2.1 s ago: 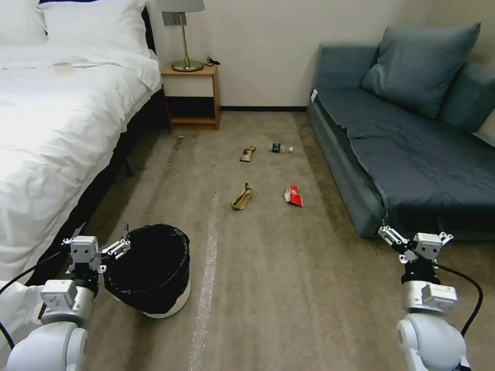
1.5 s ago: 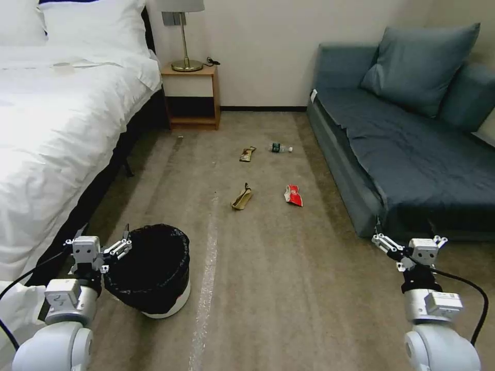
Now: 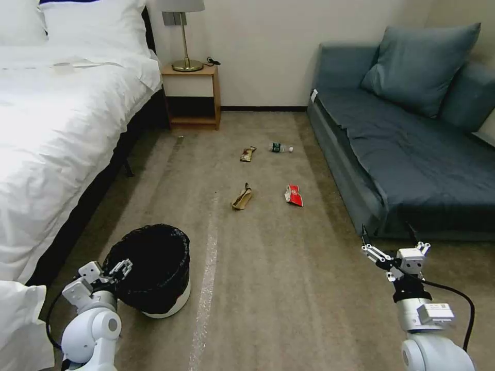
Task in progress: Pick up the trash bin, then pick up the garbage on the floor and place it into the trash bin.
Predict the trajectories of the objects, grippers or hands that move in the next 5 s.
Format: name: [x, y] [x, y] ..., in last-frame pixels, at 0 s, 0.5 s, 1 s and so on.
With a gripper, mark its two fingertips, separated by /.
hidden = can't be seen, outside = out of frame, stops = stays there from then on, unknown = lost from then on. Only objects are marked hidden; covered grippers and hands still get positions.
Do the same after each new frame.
trash bin with black liner: [148, 271] [148, 271] [155, 268] [154, 268] [145, 233] stops
robot's left gripper: [97, 276]/[127, 257] [115, 277]/[130, 266] [125, 272]/[127, 271] [118, 270]/[120, 269] [100, 228]/[102, 228] stops
robot's right gripper: [407, 225]/[364, 227] [403, 225]/[360, 228] [401, 224]/[359, 227] [405, 218]/[362, 220] [412, 217]/[369, 214] [409, 209]/[365, 207] [399, 212]/[356, 211] [397, 215]/[355, 214] [400, 214]/[357, 214] stops

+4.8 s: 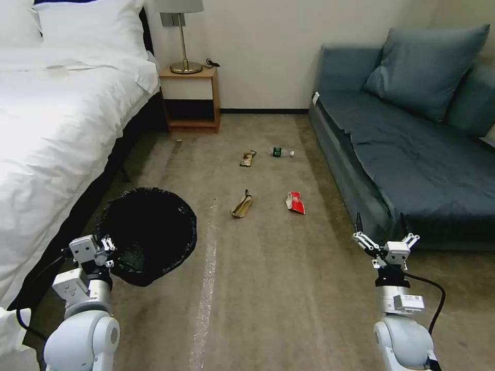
trash bin with black liner: [146, 236] [146, 236] [145, 236] [144, 236] [143, 236] [144, 236] [144, 236] [143, 235] [144, 238] [155, 237] [168, 239]
crumpled red and white wrapper: [295, 202] [296, 207] [298, 213] [299, 220] [301, 227] [304, 238] [308, 249] [312, 262] [316, 278] stops
crumpled brown paper bag: [243, 206] [243, 210] [243, 217] [242, 223] [242, 231] [243, 243] [243, 254] [244, 268] [244, 284] stops
robot's left gripper: [103, 231]/[105, 230] [102, 231]/[104, 230] [103, 230]/[105, 229] [99, 231]/[101, 231] [99, 231]/[102, 230] [100, 231]/[102, 231] [101, 231]/[103, 230] [100, 231]/[102, 230] [101, 233]/[103, 232] [105, 236]/[107, 235] [129, 233]/[131, 233]
robot's right gripper: [401, 215]/[359, 214] [402, 214]/[359, 214] [402, 216]/[359, 215] [399, 216]/[357, 215] [400, 216]/[358, 216] [400, 216]/[358, 216] [400, 216]/[358, 216] [399, 217]/[357, 217] [394, 216]/[352, 217] [380, 208]/[342, 208] [371, 229]/[340, 226]

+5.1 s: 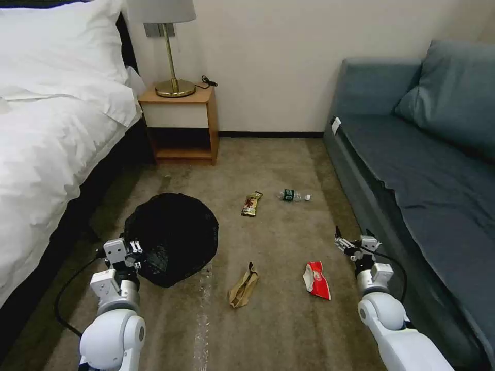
trash bin with black liner: [171, 240] [168, 239] [168, 240] [172, 244] [174, 246] [174, 246] [173, 246] [174, 246] [176, 248] [182, 249] [187, 249]
crumpled red and white wrapper: [317, 281] [317, 281] [317, 281] [317, 281] [317, 281] [317, 280] [316, 280] [315, 279] [307, 265] [289, 231] [264, 219]
robot's left gripper: [130, 233]/[132, 233] [128, 232]/[130, 232] [130, 234]/[131, 234] [134, 238]/[136, 238] [137, 239]/[139, 239] [134, 239]/[136, 239] [135, 236]/[137, 236] [138, 236]/[140, 236] [138, 238]/[140, 237] [144, 239]/[145, 238] [152, 237]/[153, 236]
robot's right gripper: [367, 230]/[338, 228] [343, 237]/[316, 238] [331, 257]/[307, 258] [333, 261]/[309, 264] [330, 266]/[307, 272] [323, 275]/[301, 282] [312, 276]/[291, 283] [310, 276]/[299, 280] [301, 277]/[301, 277] [287, 238]/[287, 238] [247, 211]/[247, 211]

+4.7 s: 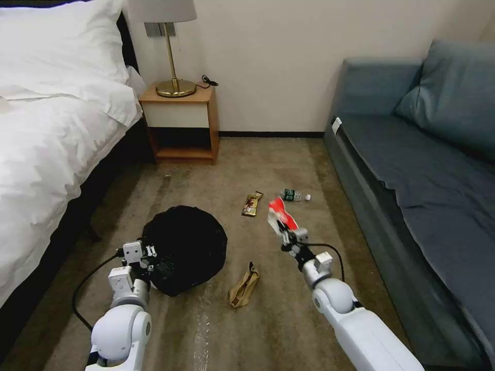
trash bin with black liner: [184, 250] [189, 248] [193, 246] [193, 244] [187, 242] [181, 241] [179, 239] [181, 236] [187, 236] [188, 239] [187, 241]
crumpled red and white wrapper: [282, 218] [251, 219] [220, 221] [197, 227] [186, 241] [176, 254] [171, 261] [173, 258] [179, 258] [179, 261] [178, 263]
robot's left gripper: [148, 239]/[149, 239] [153, 236]/[154, 236] [156, 235]/[158, 235] [162, 233]/[163, 233] [162, 234]/[164, 234] [149, 233]/[151, 232] [137, 230]/[138, 229] [145, 225]/[147, 225] [150, 225]/[152, 225] [152, 230]/[154, 230] [153, 232]/[154, 232]
robot's right gripper: [279, 222]/[279, 222] [229, 209]/[229, 209] [206, 216]/[206, 216] [195, 234]/[195, 234] [201, 232]/[187, 243] [242, 193]/[213, 204] [273, 221]/[247, 222] [257, 264]/[231, 266] [257, 282]/[230, 284] [257, 279]/[232, 281] [262, 280]/[237, 282]

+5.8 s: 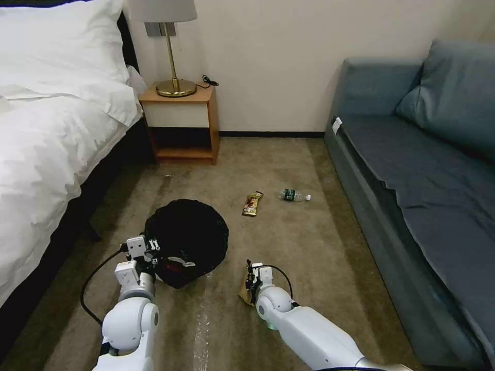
trash bin with black liner: [186, 243] [186, 243] [186, 240] [189, 236] [191, 235] [193, 234] [195, 233] [194, 233] [194, 224] [190, 224] [192, 229]
crumpled red and white wrapper: [176, 264] [176, 264] [176, 261] [181, 257] [183, 256] [185, 255] [186, 254] [186, 256] [186, 247] [182, 248] [182, 253]
crumpled brown paper bag: [249, 285] [250, 284] [255, 252] [236, 189] [227, 203] [217, 217] [208, 231] [201, 239] [203, 233] [203, 236] [204, 241]
robot's left gripper: [150, 233]/[151, 233] [149, 234]/[151, 233] [149, 230]/[151, 230] [153, 227]/[155, 226] [157, 225]/[159, 225] [159, 225]/[161, 224] [160, 223]/[162, 223] [159, 224]/[161, 223] [159, 216]/[160, 215] [154, 216]/[156, 216] [157, 220]/[158, 220]
robot's right gripper: [253, 275]/[250, 275] [253, 273]/[253, 273] [259, 239]/[259, 239] [248, 185]/[248, 185] [214, 182]/[213, 182] [208, 205]/[207, 205] [216, 205]/[198, 210] [233, 188]/[202, 195] [315, 180]/[282, 182] [355, 200]/[320, 201] [348, 201]/[315, 202]

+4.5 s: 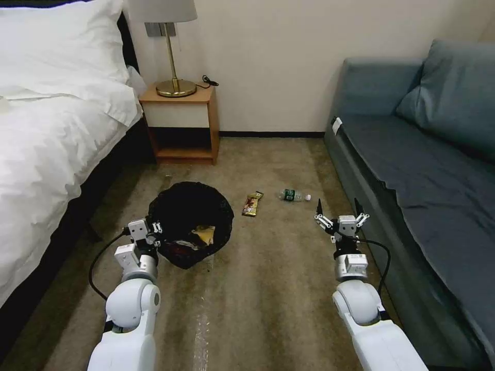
trash bin with black liner: [190, 224] [192, 229] [193, 233] [193, 235] [192, 235] [191, 235] [189, 236] [188, 237] [188, 237] [186, 238] [183, 239]
crumpled red and white wrapper: [182, 248] [182, 253] [182, 256] [181, 258] [180, 257] [179, 258] [178, 259] [177, 259] [175, 259] [174, 260] [171, 261]
crumpled brown paper bag: [203, 236] [204, 241] [205, 245] [205, 247] [204, 247] [202, 247] [201, 248] [200, 248] [199, 249] [198, 249] [195, 250]
robot's left gripper: [154, 216]/[156, 216] [157, 220]/[158, 220] [157, 227]/[159, 226] [157, 225]/[158, 225] [155, 224]/[157, 224] [155, 225]/[156, 225] [153, 226]/[154, 226] [152, 227]/[154, 226] [152, 227]/[154, 227] [150, 227]/[151, 227] [147, 228]/[149, 228]
robot's right gripper: [355, 200]/[320, 201] [348, 201]/[315, 202] [353, 201]/[319, 202] [352, 201]/[318, 202] [351, 201]/[317, 202] [351, 199]/[317, 200] [350, 199]/[316, 201] [349, 200]/[315, 201] [347, 201]/[314, 203] stops

